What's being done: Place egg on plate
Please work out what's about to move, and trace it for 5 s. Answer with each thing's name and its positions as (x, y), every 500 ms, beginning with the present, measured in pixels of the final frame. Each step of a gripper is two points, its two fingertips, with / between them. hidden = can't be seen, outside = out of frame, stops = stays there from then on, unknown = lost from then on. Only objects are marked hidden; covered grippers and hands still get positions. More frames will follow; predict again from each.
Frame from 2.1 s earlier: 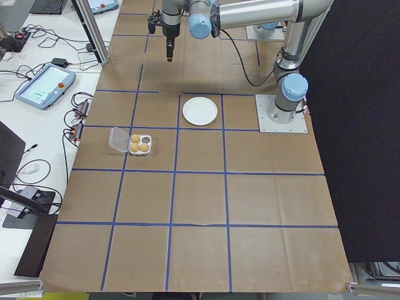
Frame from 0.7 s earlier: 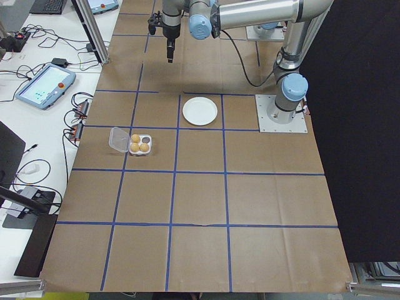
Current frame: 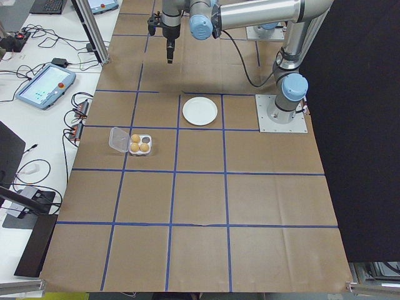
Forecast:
brown egg: (144, 148) (144, 148) (144, 148) (144, 148) (144, 148) (144, 148) (144, 148) (144, 147) (144, 147) (144, 146) (152, 137)
robot's left gripper: (170, 64)/(171, 51) (168, 87)/(167, 73) (160, 120)/(159, 105) (148, 142)/(148, 127) (147, 151)/(149, 136) (147, 153)/(149, 138) (144, 154)/(146, 139) (145, 154)/(147, 142) (145, 151)/(146, 145) (145, 149)/(146, 146) (148, 139)/(148, 137)

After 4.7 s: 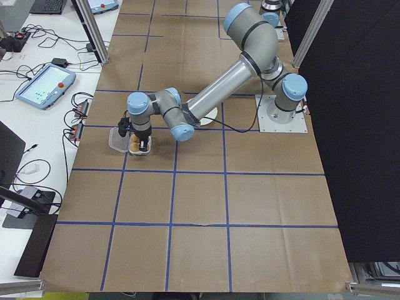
brown egg: (144, 146) (157, 130) (171, 119) (185, 112) (192, 109) (191, 109) hidden hidden hidden hidden hidden
robot's left gripper: (145, 146)/(146, 144) (154, 132)/(154, 130) (177, 115)/(177, 114) (193, 111)/(190, 99) (195, 112)/(191, 98) (184, 116)/(182, 101) (165, 127)/(168, 112) (145, 137)/(157, 125) (132, 144)/(148, 135) (130, 144)/(147, 139) (129, 146)/(146, 141)

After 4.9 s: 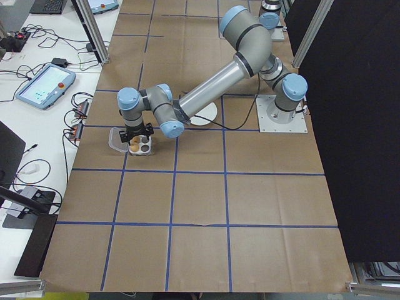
brown egg: (134, 148) (134, 148) (134, 148) (134, 148) (135, 148) (136, 147) (138, 145) (149, 137) (167, 122) (181, 113) (187, 111)
robot's left gripper: (129, 145)/(146, 141) (128, 146)/(144, 142) (127, 148)/(144, 144) (128, 148)/(143, 145) (130, 149)/(142, 146) (134, 148)/(139, 147) (135, 147)/(140, 146) (139, 140)/(144, 139) (161, 125)/(164, 123) (183, 110)/(187, 107) (192, 108)/(197, 103)

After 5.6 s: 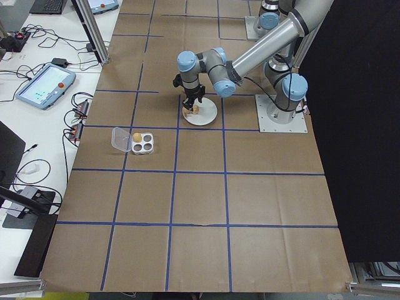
robot's left gripper: (190, 111)/(201, 101) (185, 111)/(196, 100) (166, 113)/(179, 103) (147, 121)/(159, 110) (141, 133)/(144, 118) (133, 140)/(132, 124) (134, 142)/(132, 127) (137, 143)/(135, 131) (137, 141)/(136, 133) (137, 139)/(137, 136) (141, 138)/(141, 135)

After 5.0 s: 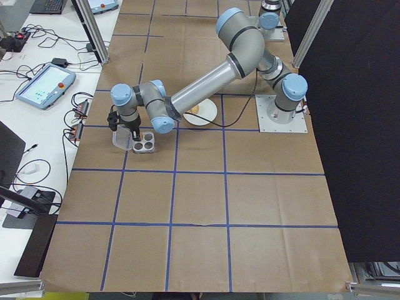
brown egg: (139, 136) (140, 135) (155, 126) (173, 115) (189, 109) (202, 109) (203, 114) (203, 120) stops
robot's left gripper: (141, 138)/(141, 135) (140, 136)/(139, 133) (144, 129)/(143, 126) (167, 116)/(166, 113) (196, 111)/(194, 107) (205, 115)/(200, 102) (205, 116)/(200, 102) (201, 111)/(196, 97) (193, 95)/(191, 81) (189, 69)/(191, 57) (192, 51)/(195, 38)

